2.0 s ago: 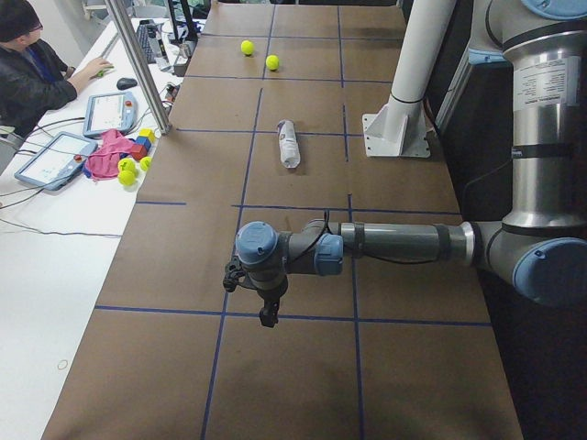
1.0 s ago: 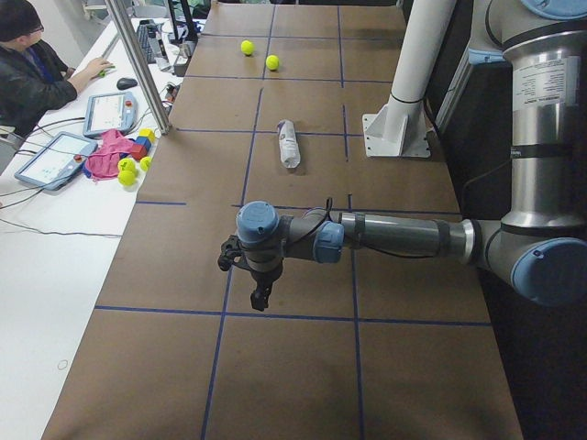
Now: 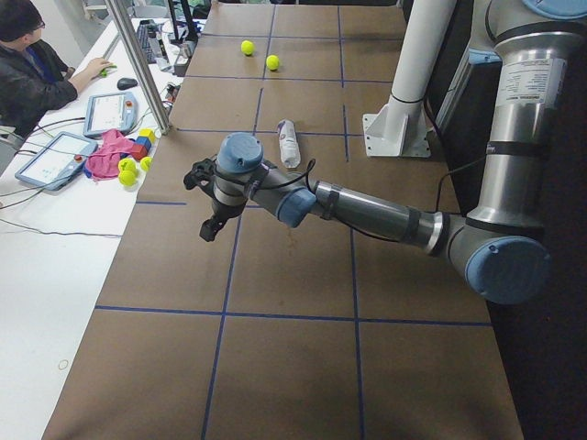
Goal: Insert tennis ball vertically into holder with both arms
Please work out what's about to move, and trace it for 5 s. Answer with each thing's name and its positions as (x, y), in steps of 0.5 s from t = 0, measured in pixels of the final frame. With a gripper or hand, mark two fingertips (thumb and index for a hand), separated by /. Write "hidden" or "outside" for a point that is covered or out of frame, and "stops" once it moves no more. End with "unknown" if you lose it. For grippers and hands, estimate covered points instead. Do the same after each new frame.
human hand on the right: (105, 60)/(117, 65) (103, 60)/(115, 64) (102, 60)/(113, 64) (101, 60)/(112, 63) (100, 60)/(110, 63) (100, 60)/(110, 63) (100, 60)/(110, 63) (100, 60)/(110, 63) (100, 60)/(110, 63) (89, 56)/(98, 56) (77, 50)/(85, 48)
human hand on the left: outside outside outside (74, 36)/(89, 36) (59, 26)/(73, 26) (52, 22)/(64, 22) (49, 22)/(60, 21) (51, 24)/(61, 23) (53, 26)/(62, 25) (53, 30)/(63, 28) (53, 34)/(64, 32)
robot's left gripper: (211, 238)/(233, 216) (211, 173)/(237, 162) (233, 130)/(258, 123) (253, 109)/(276, 102) (268, 100)/(290, 97) (273, 108)/(294, 106) (276, 119)/(296, 119) (279, 122)/(299, 123) (281, 124)/(301, 126) stops

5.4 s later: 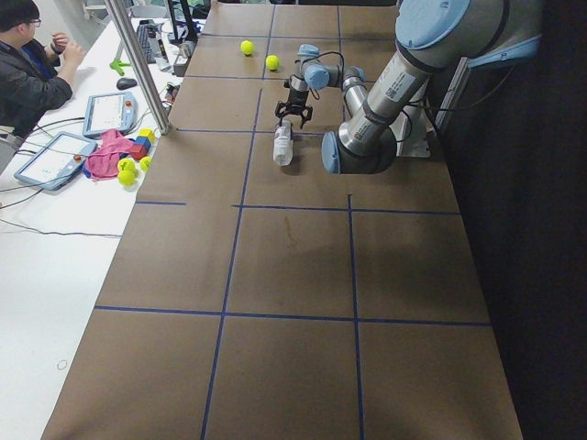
clear tennis ball can: (283, 143) (286, 144) (286, 144) (286, 144) (286, 145) (285, 137) (284, 129) (279, 107) (278, 96) (276, 87) (275, 83)
human hand on the right: (67, 46)/(75, 42) (55, 44)/(64, 40) (51, 42)/(60, 39) stops
robot's left gripper: (281, 127)/(300, 129) (280, 119)/(299, 122) (279, 123)/(298, 126) (279, 128)/(298, 130) (278, 134)/(297, 136) (278, 137)/(295, 139) (275, 122)/(290, 124) (266, 85)/(279, 87) (262, 69)/(276, 68) (264, 60)/(279, 56) (261, 70)/(276, 66)

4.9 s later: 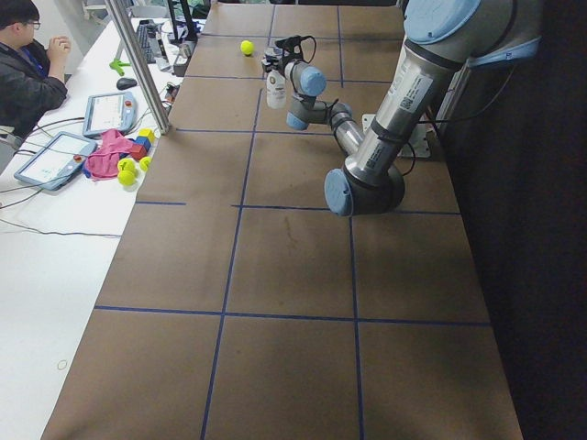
clear tennis ball can: (275, 79) (272, 97) (272, 110) (276, 113) (280, 115) stops
robot's left gripper: (262, 65)/(277, 61) (258, 84)/(274, 79) (263, 94)/(279, 88) (269, 96)/(285, 90) (269, 96)/(285, 89) (268, 97)/(286, 90) (268, 100)/(286, 93) (268, 104)/(286, 96) (268, 106)/(286, 99) stops

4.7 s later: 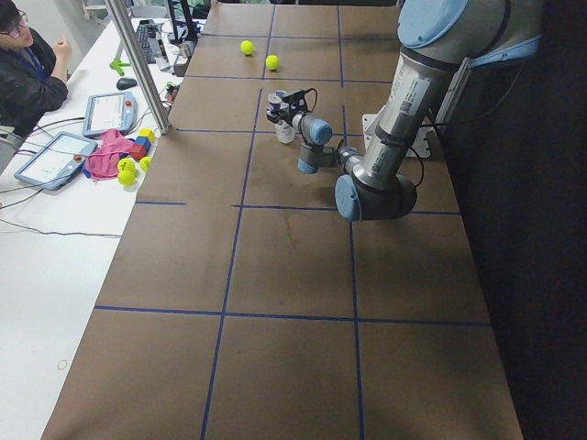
human hand on the right: (58, 44)/(64, 38) (55, 45)/(61, 38) (50, 48)/(55, 43) (50, 51)/(56, 47) (50, 63)/(55, 59) (51, 71)/(55, 68) stops
human hand on the left: outside outside outside outside outside outside (69, 30)/(74, 27) (53, 24)/(52, 19) (47, 21)/(44, 14) stops
robot's right gripper: outside outside outside (282, 14)/(278, 7) (274, 40)/(269, 32) (271, 54)/(267, 45) (273, 64)/(268, 56) (276, 70)/(271, 61) (275, 71)/(271, 64) (271, 63)/(267, 57) (277, 56)/(275, 51)

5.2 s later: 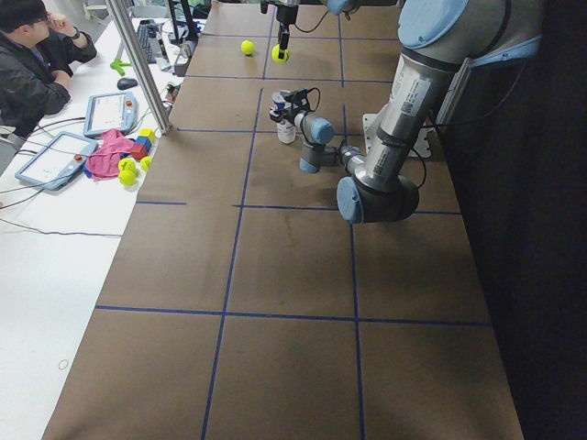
yellow tennis ball: (281, 53) (281, 68) (281, 79) (282, 96) (287, 131) stops
human hand on the left: (48, 21)/(45, 14) (48, 21)/(45, 14) (48, 21)/(45, 14) (49, 22)/(46, 15) (49, 22)/(46, 15) (49, 22)/(46, 15) (48, 23)/(45, 16) (47, 24)/(44, 17) (49, 22)/(46, 15) (54, 18)/(50, 12) (61, 17)/(60, 12)
robot's right gripper: (281, 61)/(280, 56) (288, 78)/(288, 71) (281, 89)/(281, 80) (280, 91)/(280, 82) (281, 90)/(281, 78) (282, 89)/(281, 77) (282, 78)/(280, 67) (269, 58)/(266, 48) (260, 41)/(255, 30) (250, 30)/(242, 19) (243, 36)/(234, 27)

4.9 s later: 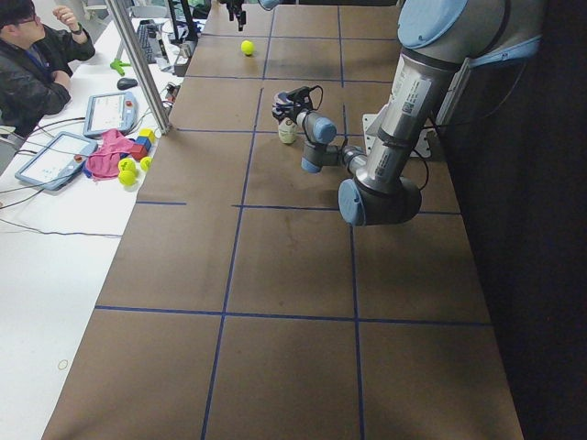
yellow tennis ball: (247, 48) (247, 48) (247, 48) (247, 48) (247, 48) (247, 47) (246, 45) (246, 43) (249, 44) (262, 56) (276, 67)
human hand on the left: (57, 15)/(54, 9) (74, 26)/(82, 24) (71, 66)/(78, 63) (69, 68)/(76, 67) (67, 69)/(73, 70) (66, 69)/(72, 70) (66, 69)/(72, 70) (67, 68)/(73, 69) stops
robot's right gripper: (242, 35)/(234, 25) (248, 41)/(239, 32) (250, 45)/(242, 36) (254, 52)/(246, 43) (256, 55)/(248, 46) (255, 56)/(248, 48) (248, 54)/(243, 48) (245, 48)/(240, 43) (257, 53)/(253, 48) (275, 63)/(272, 56) (288, 77)/(286, 69)

